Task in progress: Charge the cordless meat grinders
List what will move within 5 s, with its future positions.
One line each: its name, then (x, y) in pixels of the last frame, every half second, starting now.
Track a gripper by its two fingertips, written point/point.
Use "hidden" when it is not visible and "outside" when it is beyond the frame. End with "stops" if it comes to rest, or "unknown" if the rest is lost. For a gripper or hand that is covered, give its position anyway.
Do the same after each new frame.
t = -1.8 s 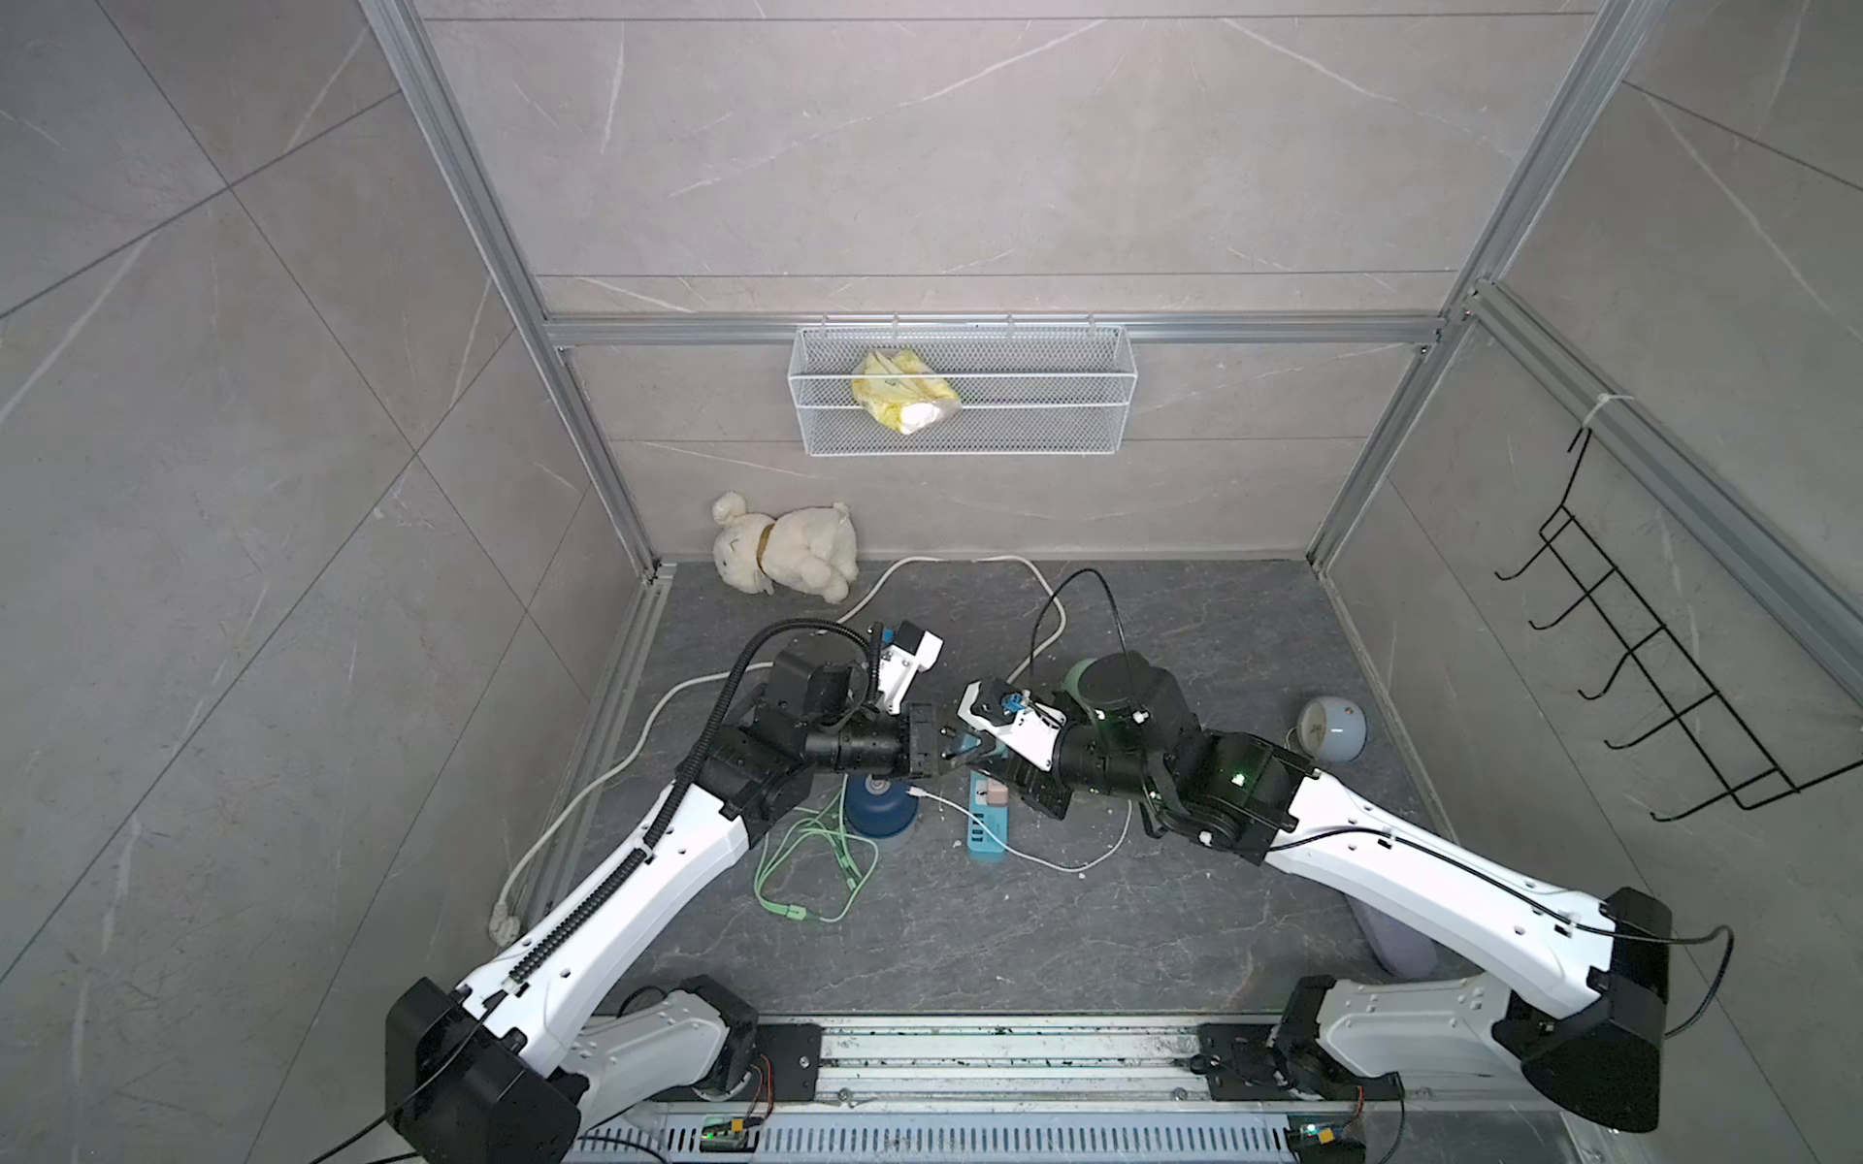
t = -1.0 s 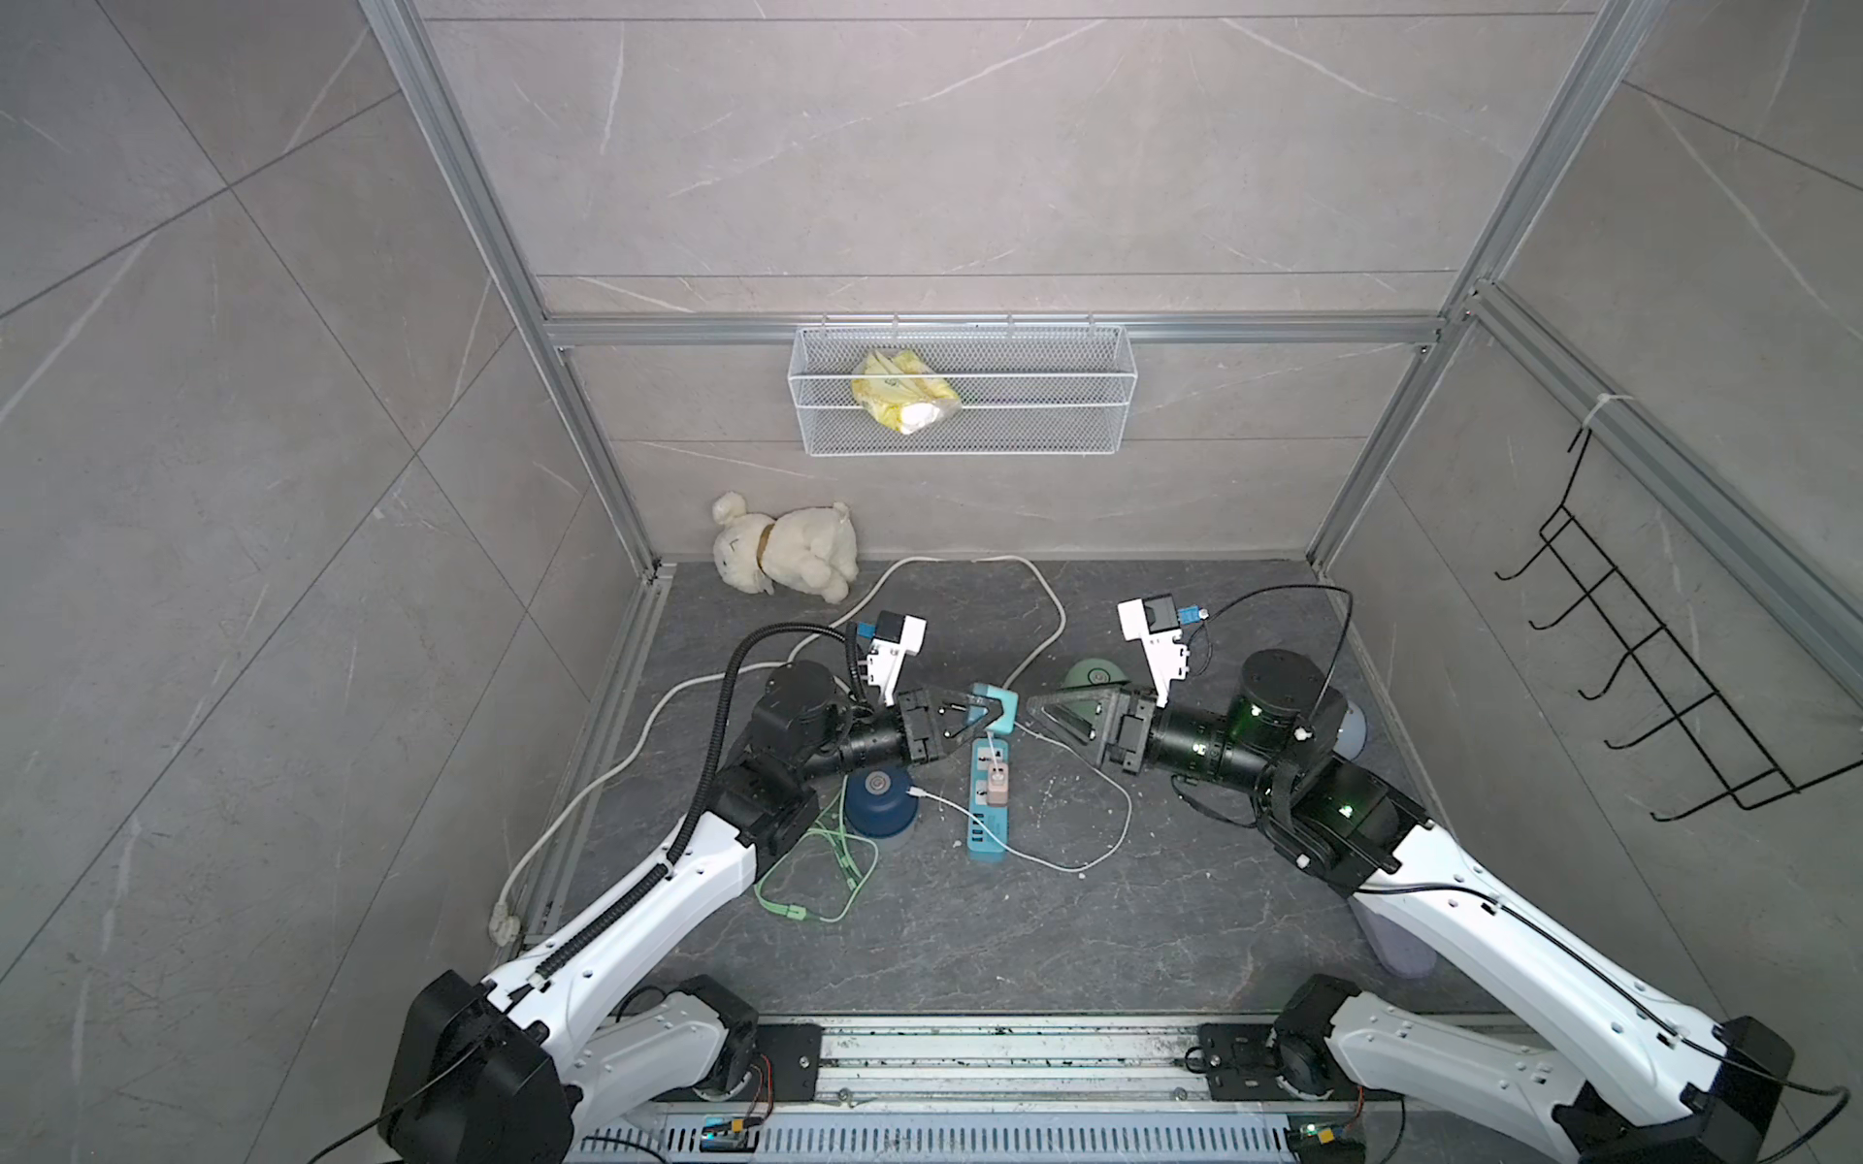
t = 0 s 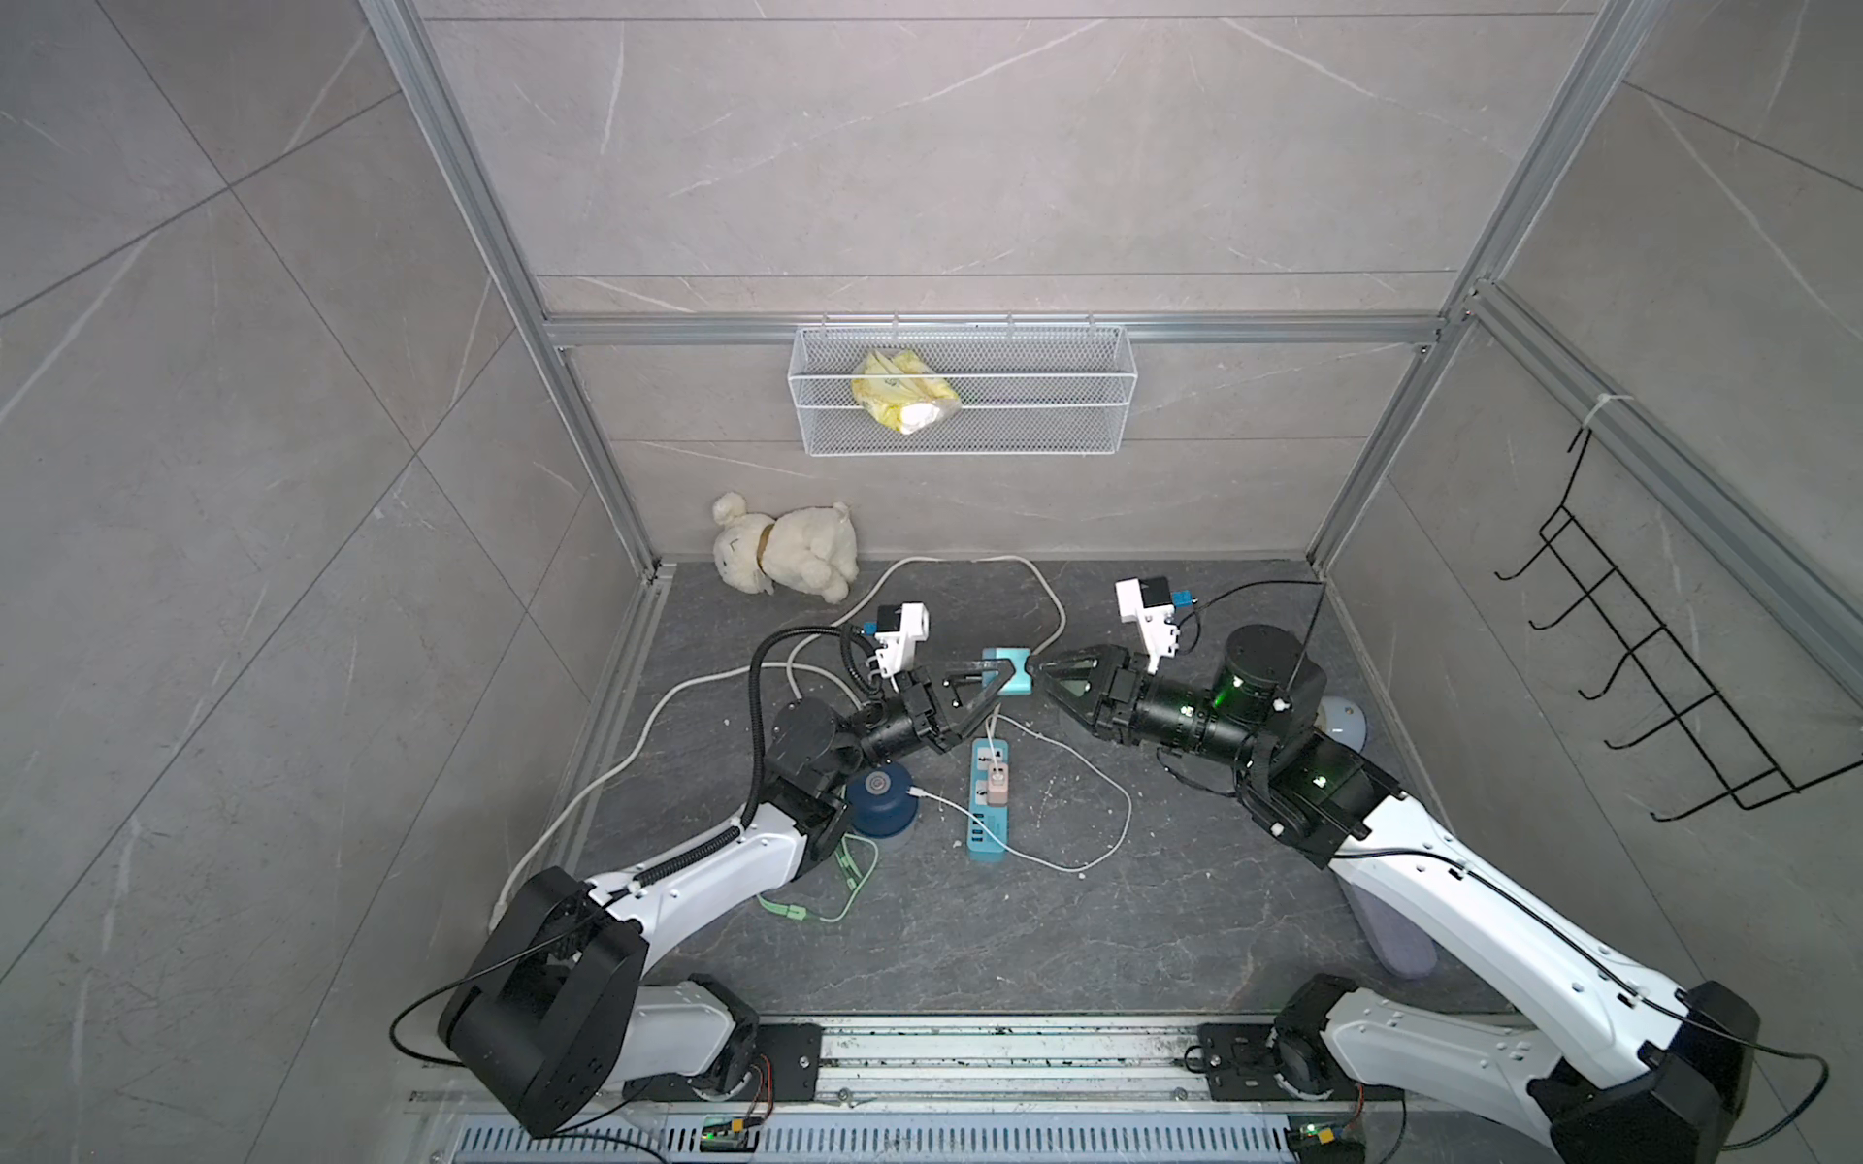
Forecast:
teal charger adapter: (1007, 672) (1010, 672) (1013, 675) (1016, 678) (1020, 690) (1024, 703) (1047, 703) (1044, 721) (1025, 738) (1010, 743) (1008, 747)
robot's left gripper: (1015, 675)/(1013, 669) (1018, 674)/(1015, 668) (1021, 677)/(1019, 671) (1023, 680)/(1020, 673) (1024, 684)/(1022, 677) (974, 700)/(985, 680) (843, 712)/(877, 685) (776, 663)/(820, 637) (767, 649)/(814, 627) (758, 662)/(807, 641) (751, 677)/(799, 656)
robot's right gripper: (1025, 665)/(1032, 678) (1022, 669)/(1031, 684) (1016, 648)/(1016, 662) (1020, 660)/(1024, 672) (1023, 668)/(1027, 675) (1029, 687)/(1036, 694) (1055, 682)/(1071, 689) (1042, 715)/(1062, 719) (1014, 717)/(1033, 721) (1006, 725)/(1025, 730) (1002, 734)/(1020, 738)

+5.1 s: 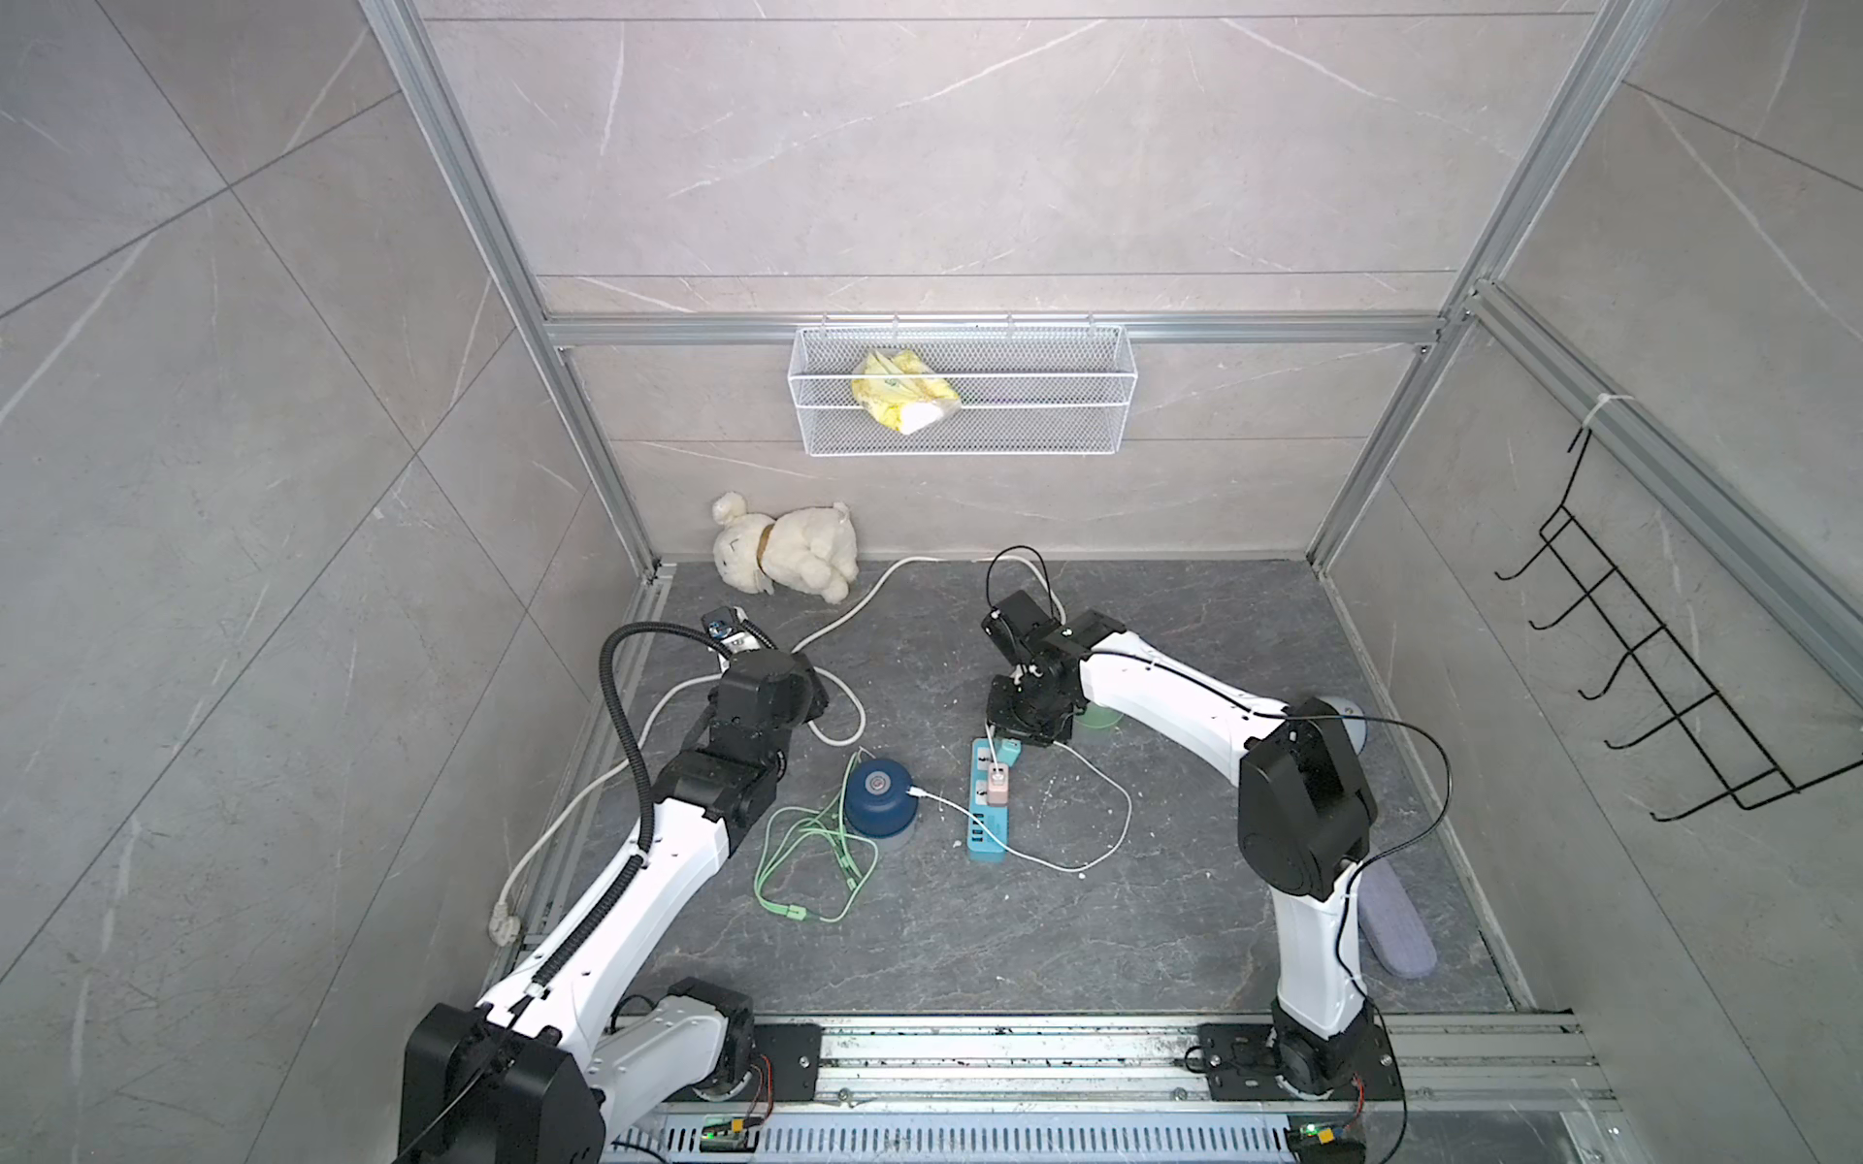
teal charger adapter: (1007, 748) (1007, 750) (1007, 751) (1007, 751) (1008, 754) (1015, 758) (1045, 758) (1100, 733) (1125, 743) (1144, 757) hidden
blue power strip: (987, 797) (987, 797) (987, 797) (987, 797) (987, 797) (987, 797) (987, 797) (987, 797) (1018, 802) (1051, 806) (1059, 806)
robot's left gripper: (750, 678)/(799, 657) (744, 682)/(792, 660) (735, 690)/(782, 667) (727, 691)/(775, 667) (725, 692)/(773, 668) (757, 654)/(805, 629) (838, 687)/(875, 656) (924, 721)/(942, 707) (956, 755)/(965, 751) (1019, 766)/(1031, 763) (992, 759)/(1007, 756)
robot's right gripper: (1000, 734)/(1019, 738) (1000, 737)/(1018, 740) (1000, 739)/(1018, 742) (997, 738)/(1016, 741) (997, 738)/(1016, 740) (1008, 734)/(1027, 739) (1022, 735)/(1042, 739) (1098, 711)/(1117, 717) (1130, 718)/(1150, 726) (1145, 731)/(1165, 738) (1110, 716)/(1130, 719)

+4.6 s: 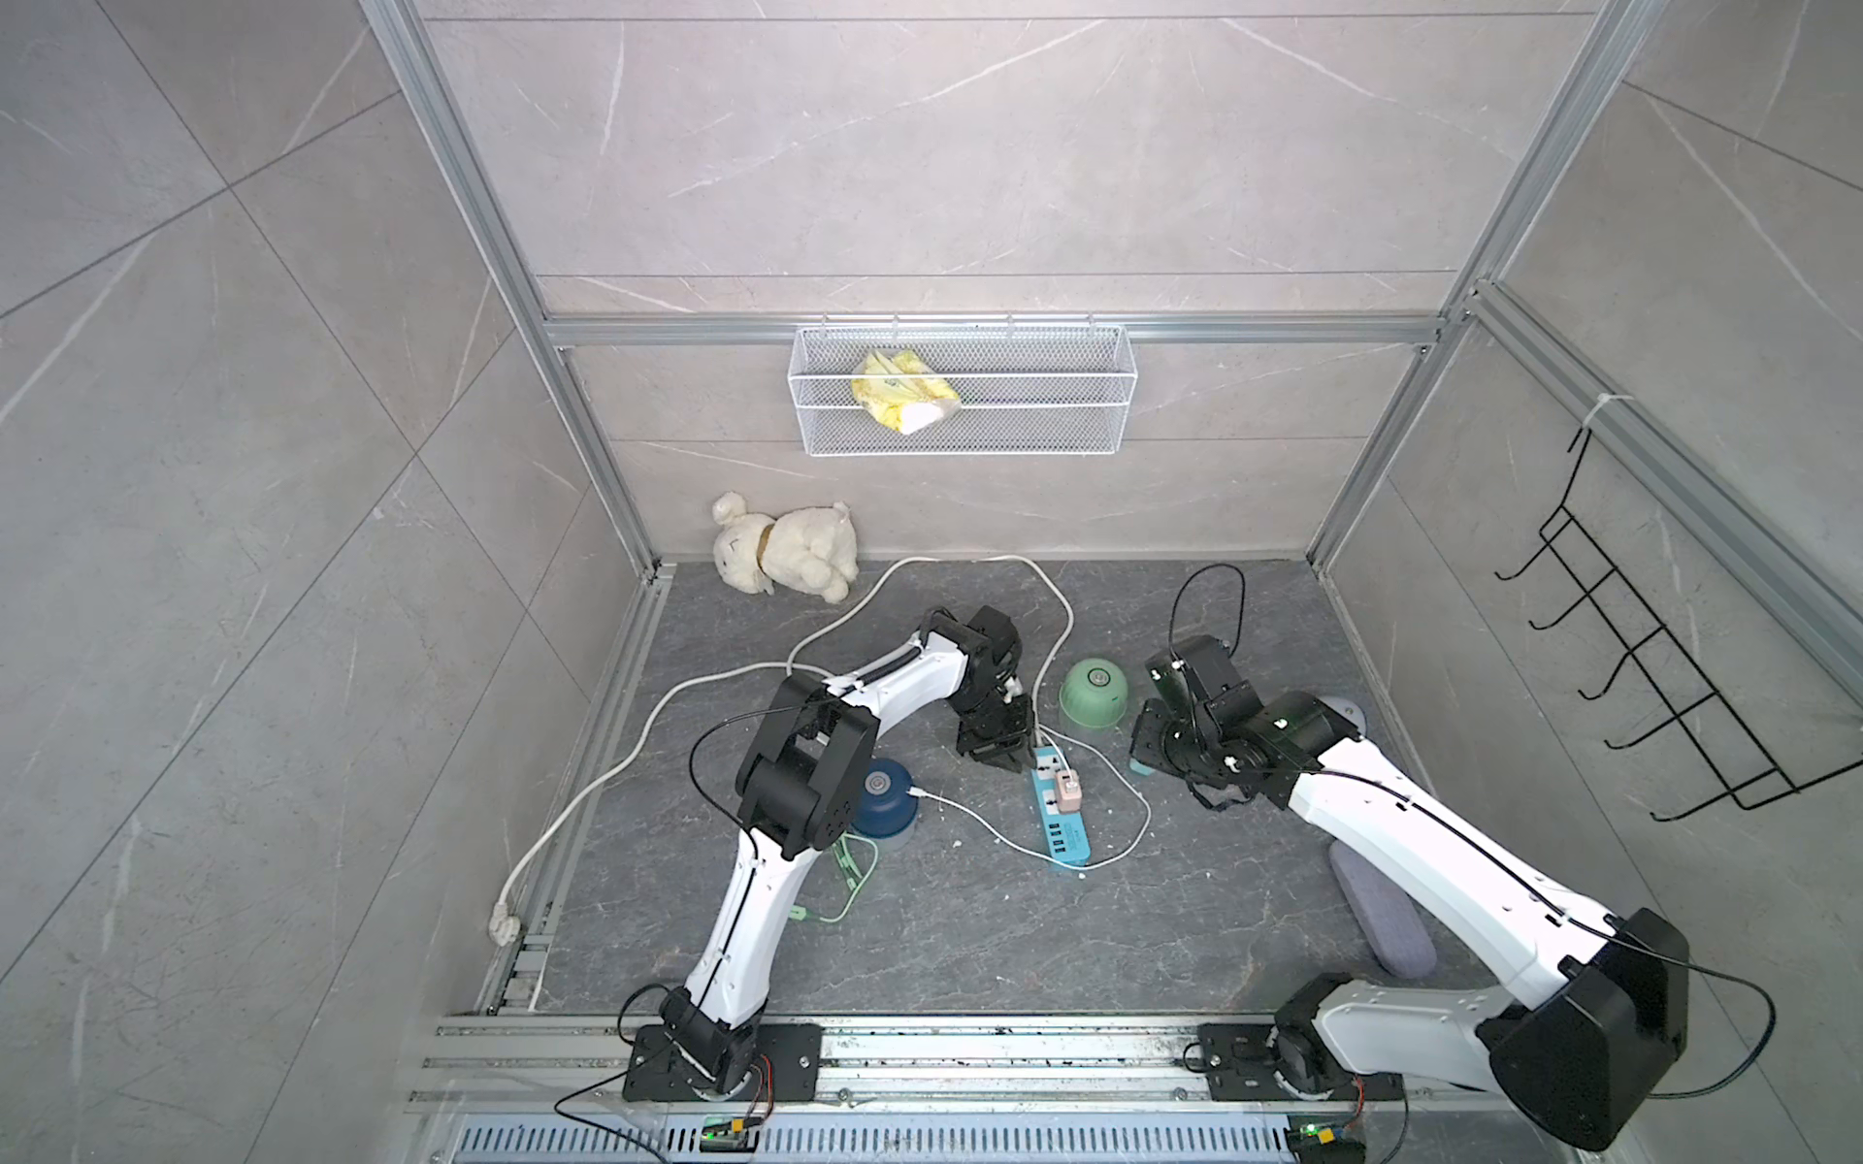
robot's left gripper: (1024, 770)/(1036, 767) (975, 744)/(991, 741) (845, 687)/(863, 680) (797, 698)/(818, 688) (788, 711)/(812, 697) (785, 712)/(809, 698) stops
robot's right gripper: (1143, 737)/(1163, 744) (1099, 711)/(1118, 712) (1070, 704)/(1087, 702) (1058, 734)/(1075, 731) (1049, 743)/(1066, 740) stops

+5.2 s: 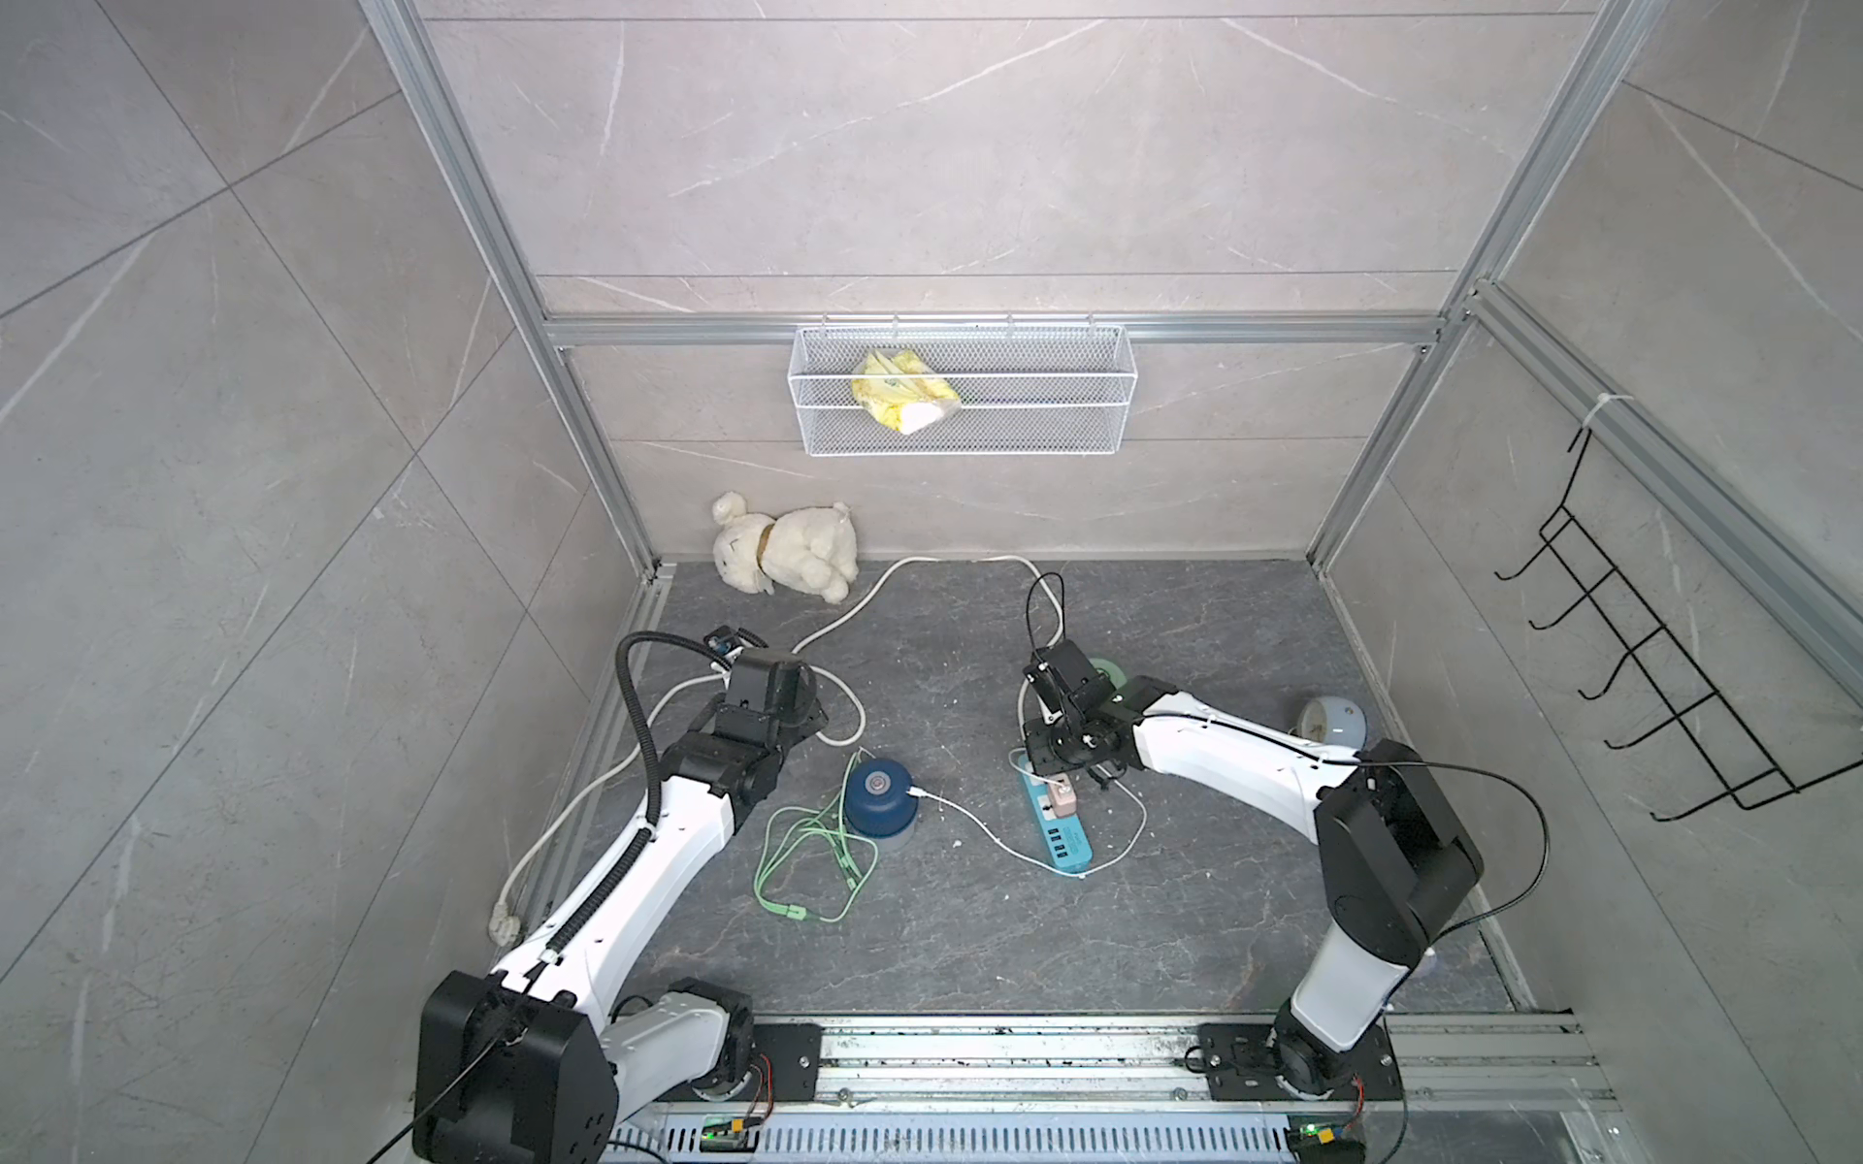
green charging cable: (815, 856) (815, 856) (815, 856) (815, 856) (815, 856) (811, 853) (802, 845) (803, 734) (822, 714) stops
robot's left gripper: (773, 707)/(796, 693) (769, 697)/(794, 681) (722, 851)/(753, 814) (780, 801)/(808, 767) (820, 824)/(852, 809) (828, 827)/(845, 823) (801, 791)/(802, 790) (755, 583)/(756, 582) (827, 581)/(827, 580) (844, 574)/(844, 573) (846, 584)/(846, 583)
robot's right gripper: (1032, 751)/(1060, 744) (1012, 708)/(1056, 698) (1049, 681)/(1098, 676) (1066, 682)/(1116, 679) (1064, 672)/(1113, 669) (1075, 666)/(1125, 665) (1074, 667)/(1123, 665) (1033, 647)/(1077, 640) (924, 650)/(956, 629) (866, 645)/(896, 637) (871, 626)/(896, 622)

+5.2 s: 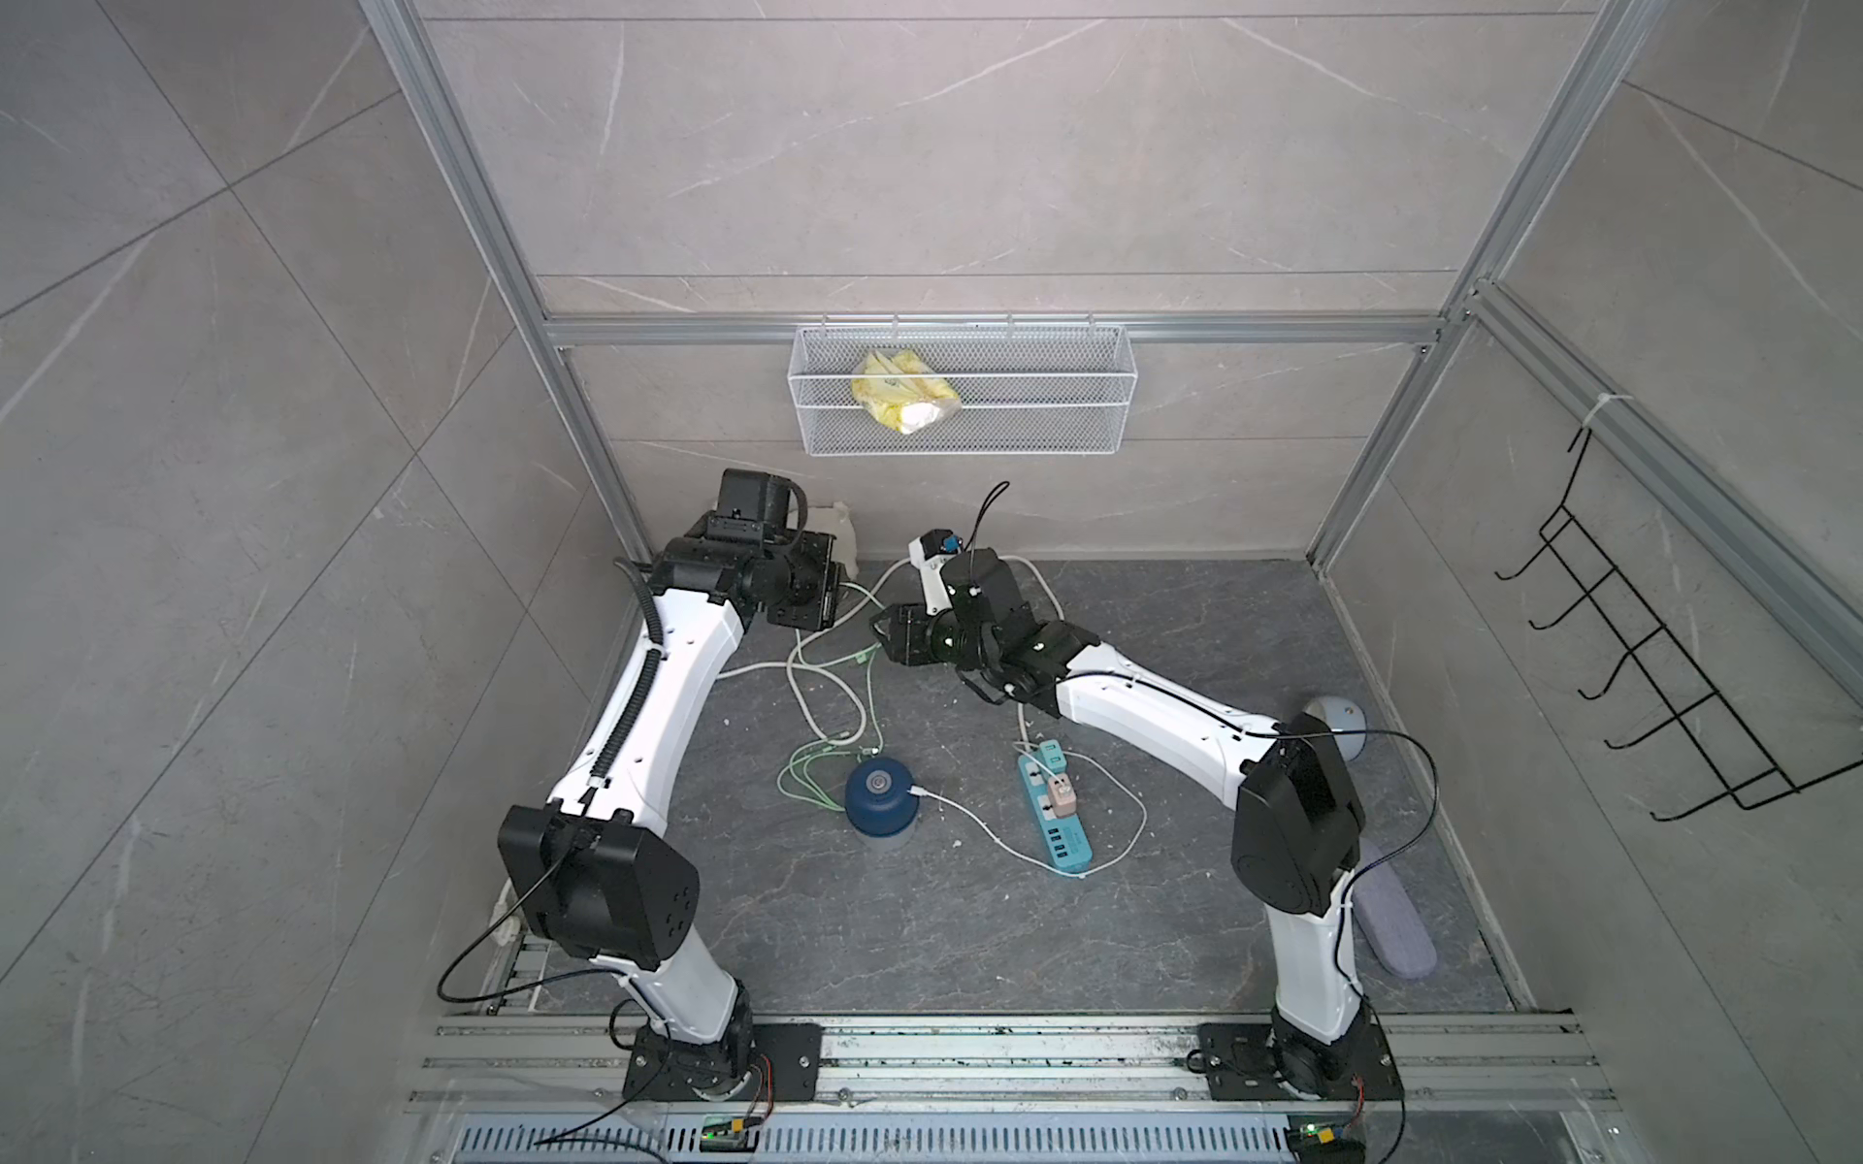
green charging cable: (830, 722) (830, 722) (833, 725) (854, 727) (870, 730) (875, 728) (895, 718) stops
robot's left gripper: (846, 583)/(846, 582) (846, 583)/(846, 582) (817, 600)/(826, 563) (878, 575)/(898, 567) (960, 614)/(967, 636) (988, 658)/(996, 683) (990, 672)/(1018, 716) (1027, 668)/(1048, 700) (1043, 672)/(1050, 683) stops
robot's right gripper: (870, 623)/(901, 620) (878, 635)/(890, 635) (906, 645)/(908, 645) (1018, 660)/(1020, 660) (1023, 656)/(1025, 655) (1020, 667)/(1021, 666) (1073, 646)/(1075, 647) (1072, 665)/(1073, 667) (1066, 664)/(1067, 666) (1049, 641)/(1081, 680) (1050, 633)/(1079, 604)

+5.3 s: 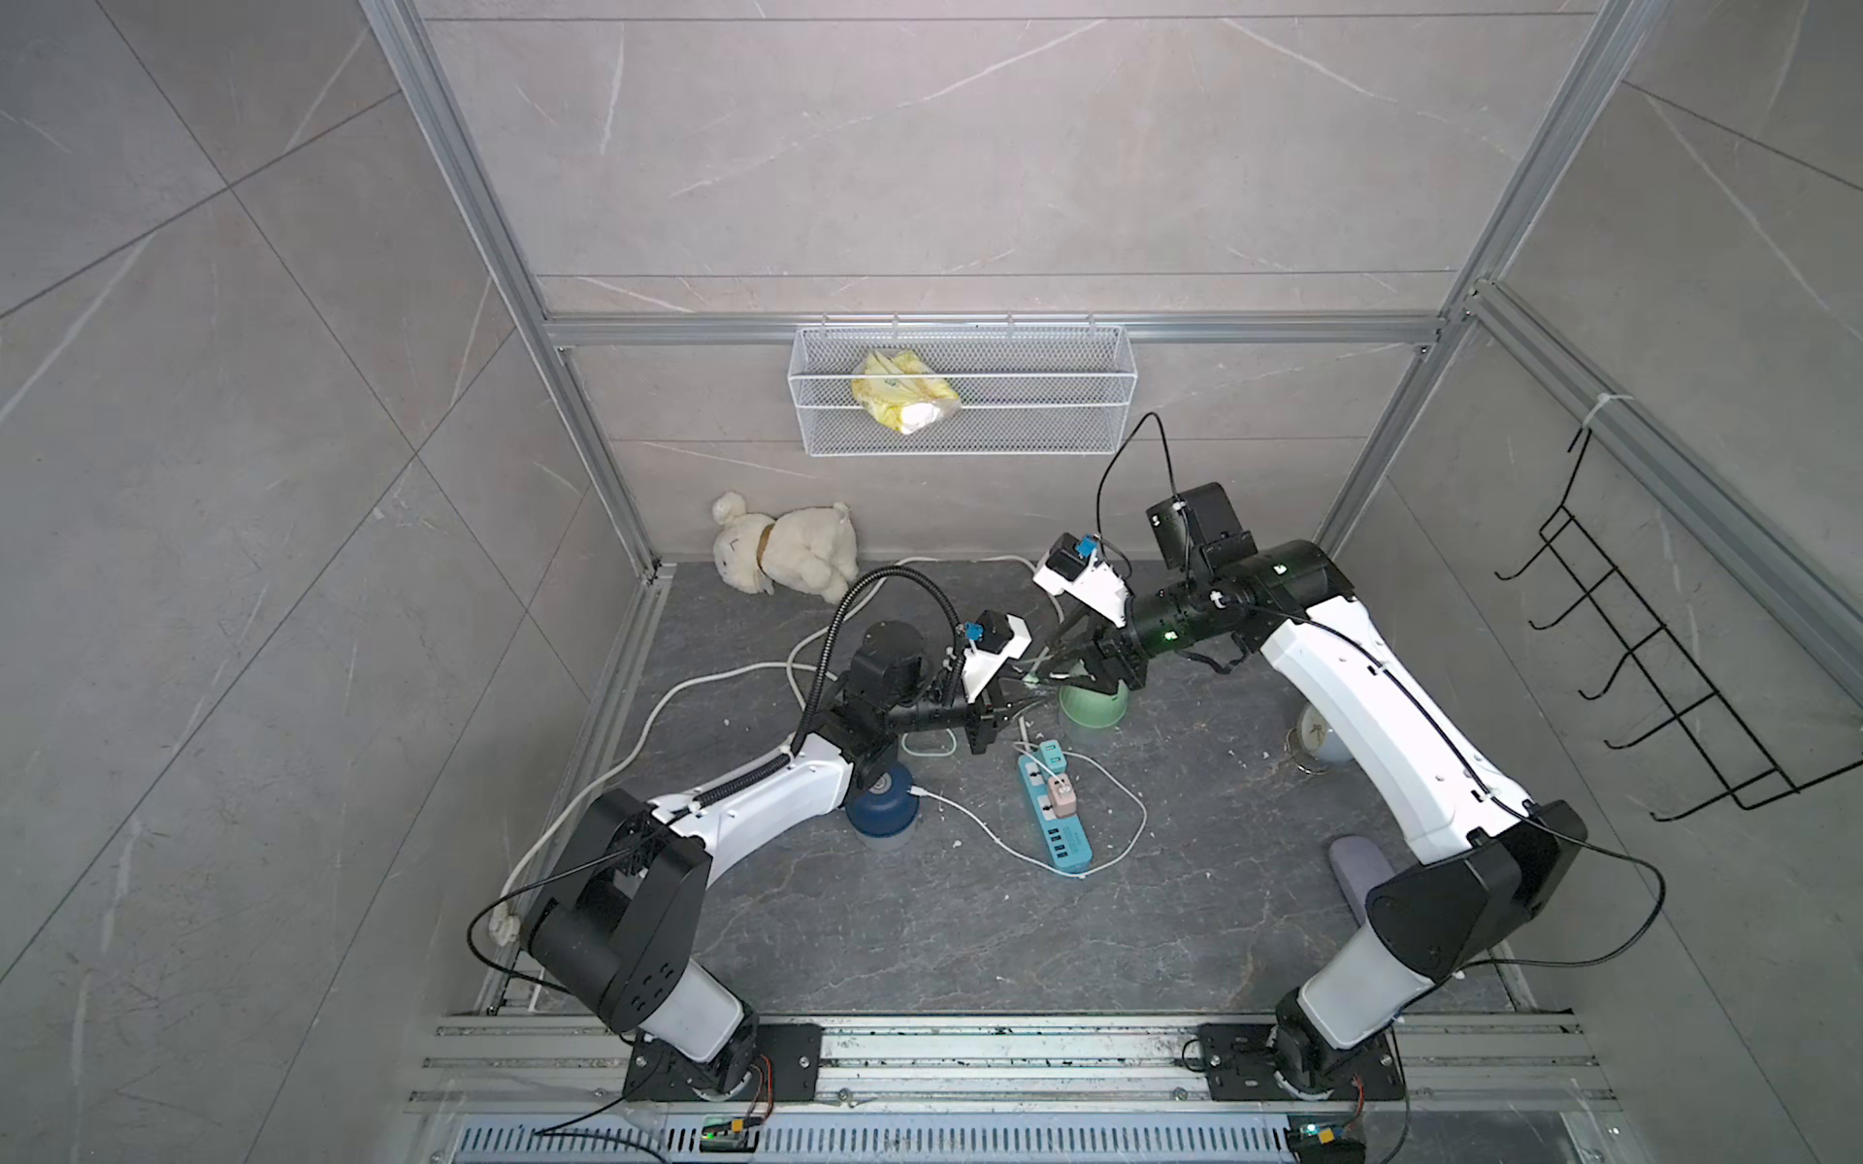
robot's left gripper: (1055, 689)/(1056, 692) (1059, 697)/(1061, 700) (1060, 696)/(1061, 700) (1049, 680)/(1061, 714) (985, 688)/(1004, 729) (982, 688)/(982, 689) (981, 666)/(981, 667) (964, 676)/(964, 676) stops
robot's right gripper: (1040, 677)/(1048, 646) (1040, 692)/(1040, 678) (1041, 681)/(1041, 671) (1046, 682)/(1046, 679) (1059, 677)/(1059, 674) (1067, 693)/(1067, 690) (1072, 740)/(1072, 737) stops

